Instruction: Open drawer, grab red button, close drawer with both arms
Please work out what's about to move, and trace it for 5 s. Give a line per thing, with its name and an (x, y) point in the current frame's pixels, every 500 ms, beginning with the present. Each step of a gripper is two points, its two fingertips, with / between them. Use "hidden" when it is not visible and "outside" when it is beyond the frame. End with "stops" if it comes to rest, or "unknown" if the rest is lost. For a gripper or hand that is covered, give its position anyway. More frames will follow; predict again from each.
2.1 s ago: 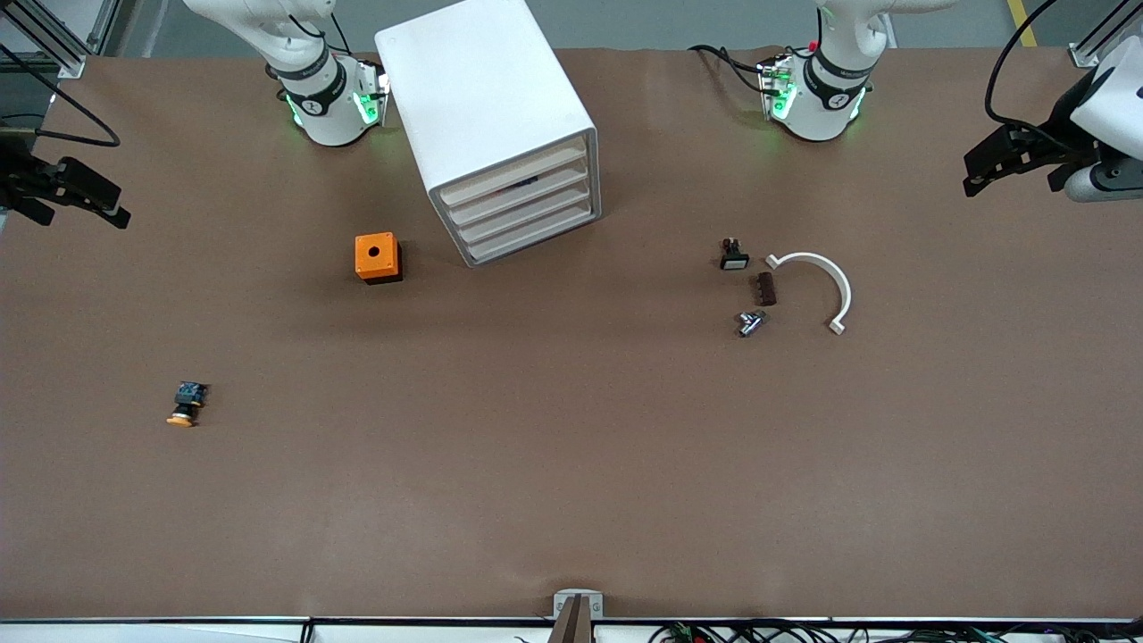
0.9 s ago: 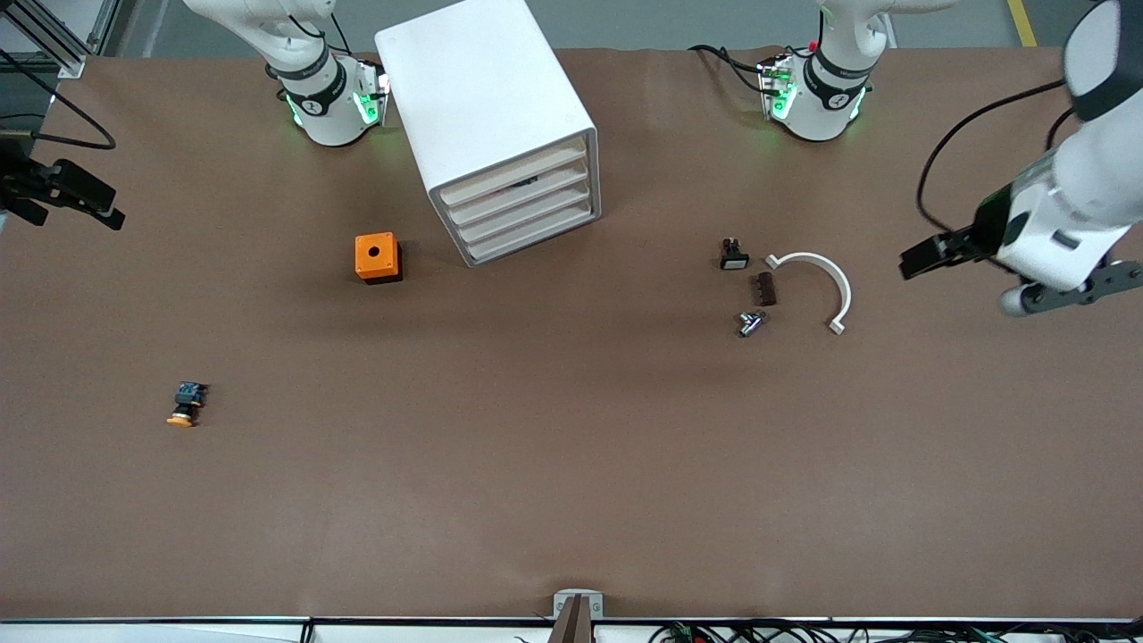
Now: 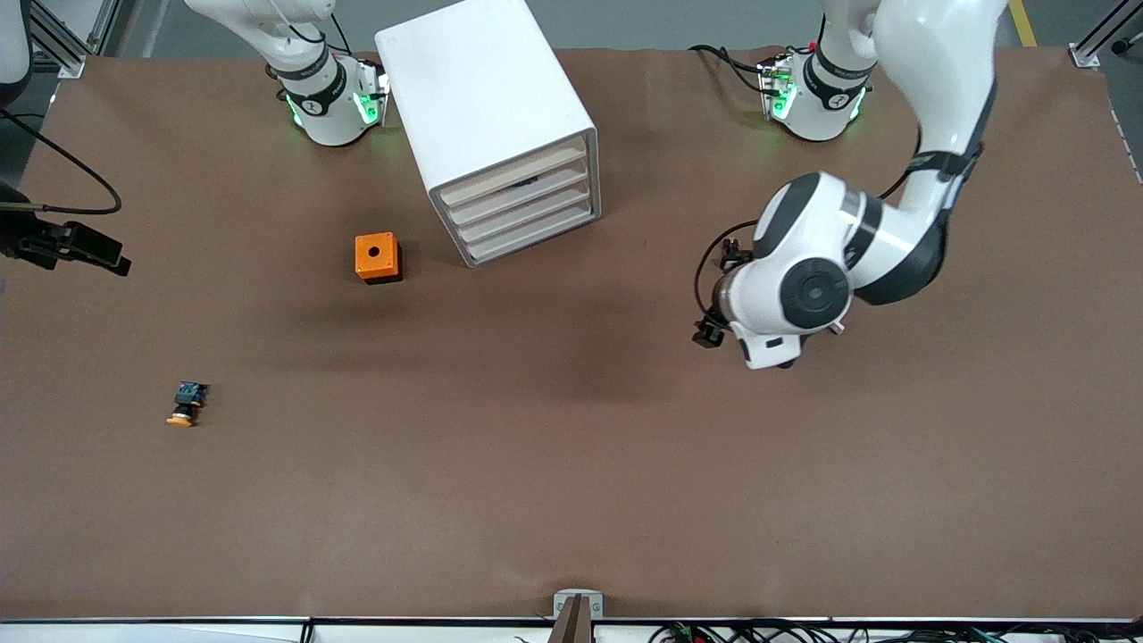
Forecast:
white drawer: (491, 129) (491, 129) (491, 129) (491, 129) (491, 129) (498, 144) (527, 204) (536, 227) stops
red push button: hidden hidden hidden hidden hidden hidden (546, 237) (555, 261) stops
robot's left gripper: (699, 324)/(724, 276) (636, 305)/(636, 256) (588, 270)/(578, 226) (561, 222)/(552, 190) (549, 201)/(542, 174) (545, 190)/(544, 184) (588, 261)/(586, 255) (596, 284)/(590, 260) (655, 339)/(642, 292) (734, 360)/(733, 299) (744, 357)/(777, 308)
robot's right gripper: (58, 264)/(125, 270) (70, 290)/(135, 296) (69, 294)/(135, 301) (75, 293)/(139, 303) (98, 289)/(156, 306) (156, 283)/(208, 311) (315, 257)/(361, 294) (437, 242)/(473, 284) (513, 232)/(541, 275) (546, 241)/(567, 285) (554, 242)/(575, 285)

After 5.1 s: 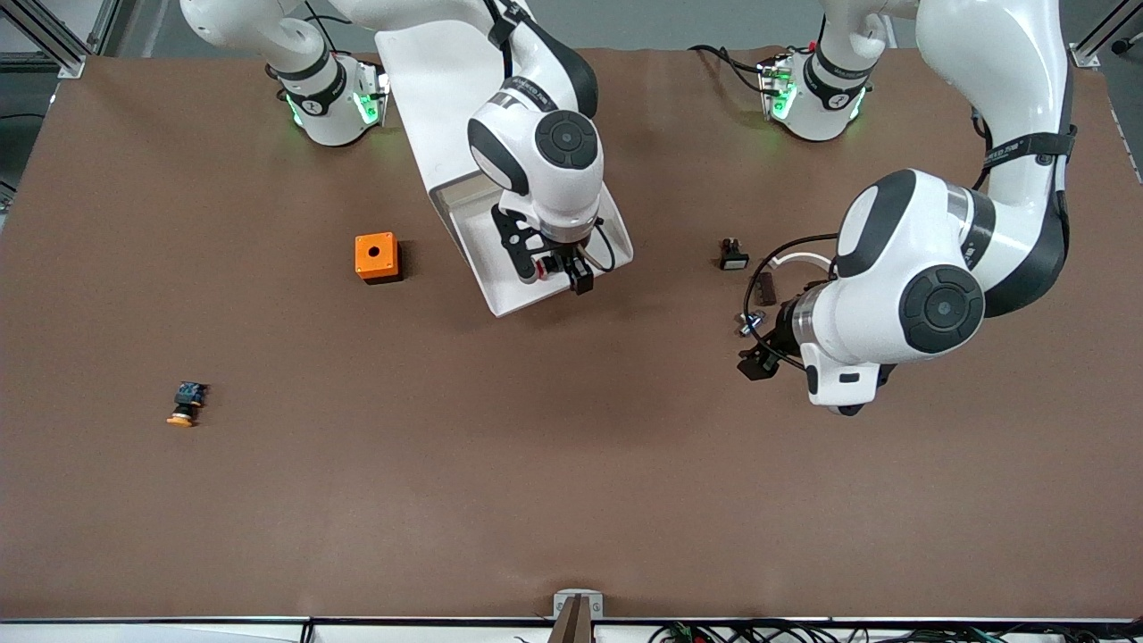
white drawer: (536, 227) (536, 227) (536, 227) (536, 227) (530, 213) (506, 162) (491, 129) stops
red push button: (555, 261) (556, 261) (556, 267) (542, 270) (447, 311) (300, 389) (245, 419) (237, 415) (244, 407) stops
robot's left gripper: (744, 356)/(782, 311) (686, 350)/(731, 317) (612, 339)/(657, 316) (586, 322)/(628, 297) (555, 294)/(596, 268) (526, 247)/(566, 221) (512, 221)/(551, 195) (538, 262)/(576, 231) (686, 324)/(731, 288) (841, 307)/(897, 276) (930, 243)/(999, 220)
robot's right gripper: (555, 242)/(575, 284) (554, 247)/(572, 284) (556, 259)/(566, 278) (537, 256)/(550, 275) (429, 296)/(453, 309) (279, 384)/(305, 391) (234, 413)/(258, 416) (237, 407)/(259, 409) (232, 403)/(253, 404) (228, 402)/(249, 403) (214, 406)/(262, 404)

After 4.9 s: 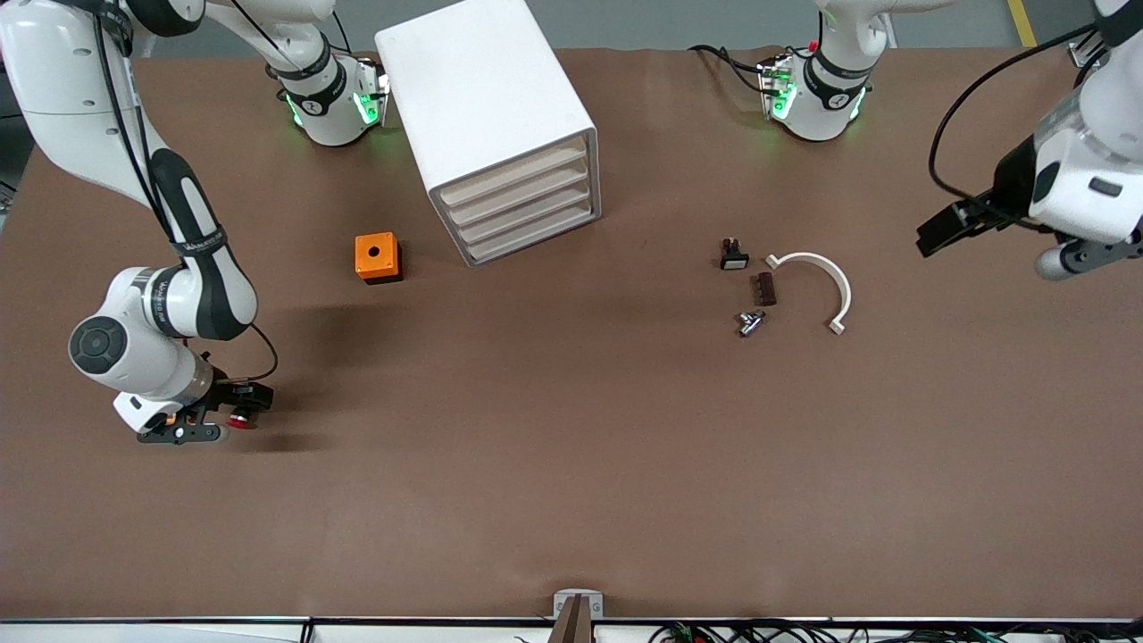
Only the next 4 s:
robot's left gripper: (923, 250)/(990, 226) (956, 184)/(1033, 174) (947, 182)/(1023, 175) (946, 185)/(1021, 178) (944, 185)/(1019, 178) (946, 177)/(1022, 170) (945, 170)/(1020, 163) (948, 174)/(1023, 167) (951, 185)/(1026, 177)
robot's right gripper: (216, 406)/(263, 404) (173, 399)/(229, 394) (126, 332)/(192, 332) (103, 315)/(173, 316) (99, 311)/(165, 314) (73, 306)/(141, 309) (64, 274)/(131, 279) (76, 249)/(145, 250) (71, 236)/(142, 237)

